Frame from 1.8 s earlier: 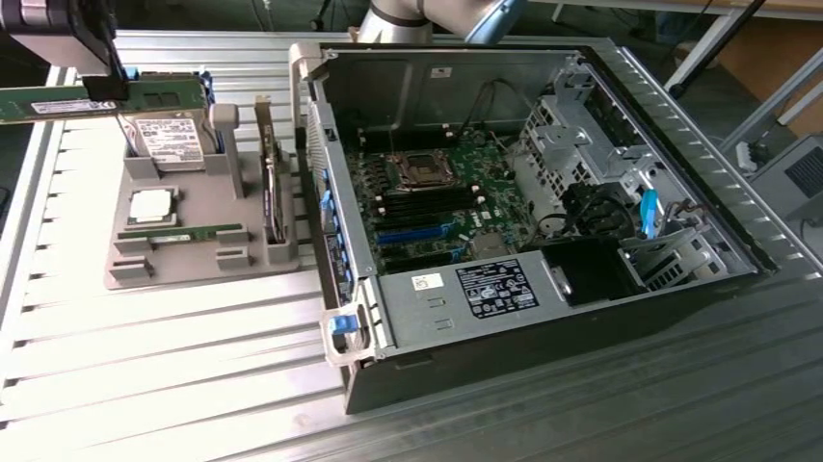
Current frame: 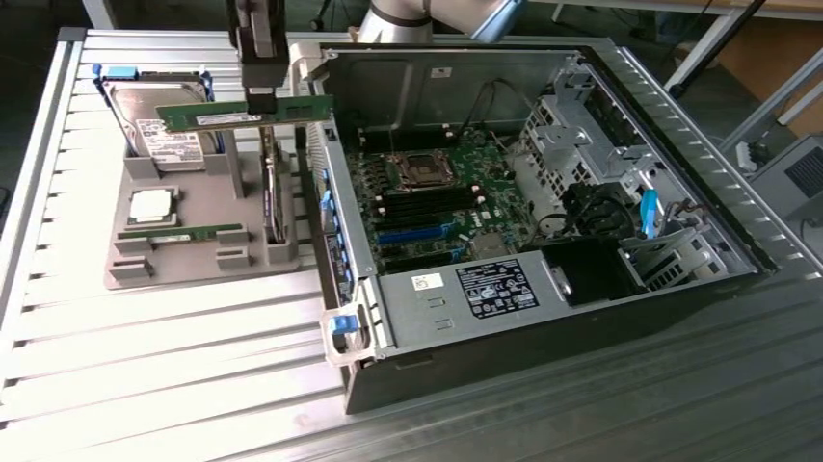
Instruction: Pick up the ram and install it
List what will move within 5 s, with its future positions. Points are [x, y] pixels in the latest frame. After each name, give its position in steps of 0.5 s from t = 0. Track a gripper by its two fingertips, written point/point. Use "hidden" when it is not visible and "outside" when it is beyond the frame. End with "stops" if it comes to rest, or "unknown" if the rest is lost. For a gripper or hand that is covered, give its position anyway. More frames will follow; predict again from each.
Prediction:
green RAM stick: [246, 113] [274, 113] [299, 114] [308, 116] [322, 119] [343, 121] [391, 120] [427, 118] [448, 116] [469, 113] [489, 111]
gripper: [257, 104]/[257, 105] [297, 104]/[297, 106] [310, 106]/[311, 108] [319, 108]/[320, 110] [327, 111]/[328, 112] [346, 113]/[346, 114] [400, 112]/[401, 114] [446, 112]/[447, 113] [493, 106]/[494, 107] [516, 94]/[517, 95] [516, 91]/[517, 92]

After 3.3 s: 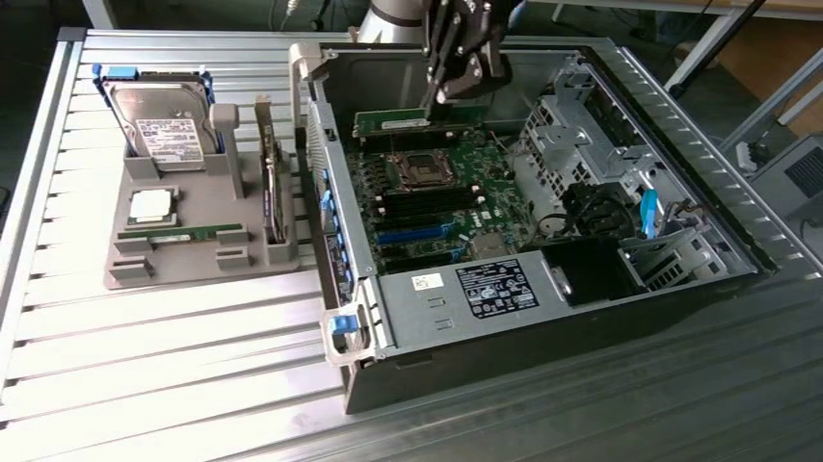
green RAM stick: [419, 119] [440, 117] [460, 114] [481, 112] [502, 109] [491, 121] [483, 133] [478, 142] [470, 152] [455, 167] [450, 176]
gripper: [419, 112]/[420, 114] [481, 109]/[481, 111] [509, 98]/[509, 100] [516, 91]/[517, 92] [511, 101]/[511, 102] [504, 113]/[504, 114] [495, 125]/[496, 126] [489, 137]/[490, 138] [476, 150]/[477, 152] [467, 164]/[467, 165] [461, 173]/[461, 174]

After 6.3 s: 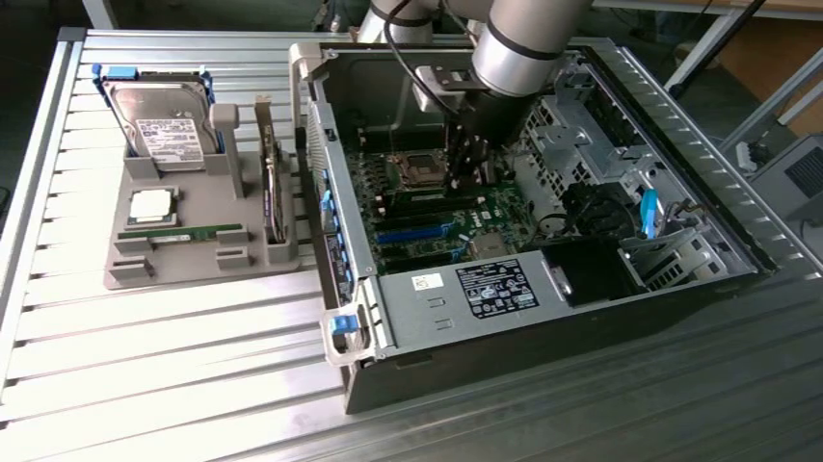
gripper: [449, 189]/[450, 191] [444, 193]/[445, 194] [443, 196]/[443, 197] [443, 196]/[444, 197] [444, 196]/[444, 198] [443, 197]/[444, 199] [443, 195]/[445, 201] [446, 184]/[446, 184] [466, 180]/[466, 180] [484, 173]/[484, 173] [499, 160]/[499, 160]

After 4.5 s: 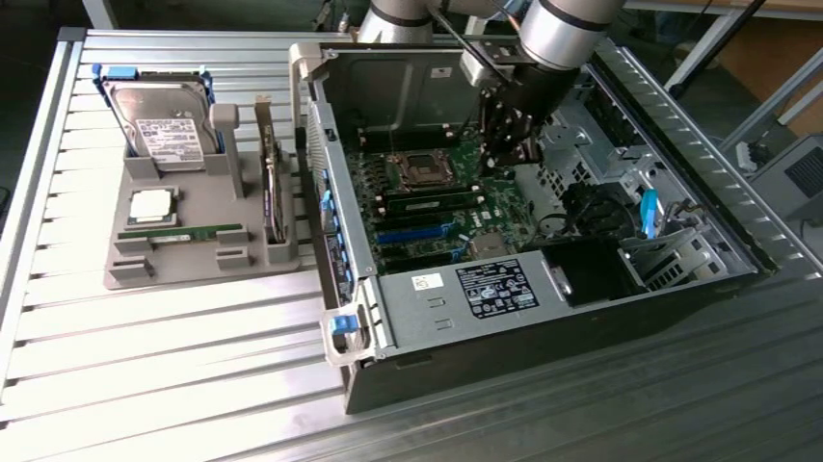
gripper: [484, 173]/[484, 173] [499, 160]/[499, 160] [505, 160]/[505, 160] [495, 166]/[495, 166] [484, 177]/[484, 177] [481, 185]/[481, 185] [478, 190]/[478, 190] [480, 186]/[480, 186] [470, 187]/[470, 187] [455, 189]/[455, 189] [439, 190]/[439, 190]

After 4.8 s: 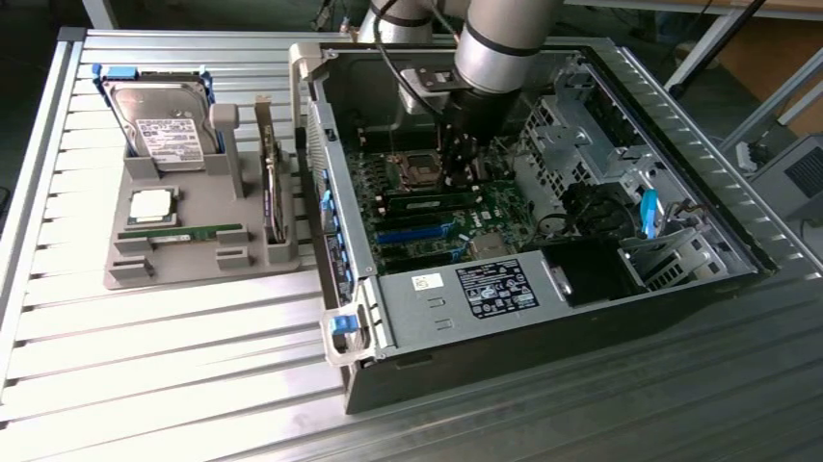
gripper: [445, 190]/[445, 190] [426, 191]/[426, 191] [403, 195]/[403, 195] [402, 198]/[402, 198] [402, 198]/[402, 198] [419, 193]/[419, 193] [444, 185]/[444, 185] [463, 173]/[463, 173] [478, 159]/[478, 159] [495, 151]/[495, 151] [503, 149]/[503, 149]

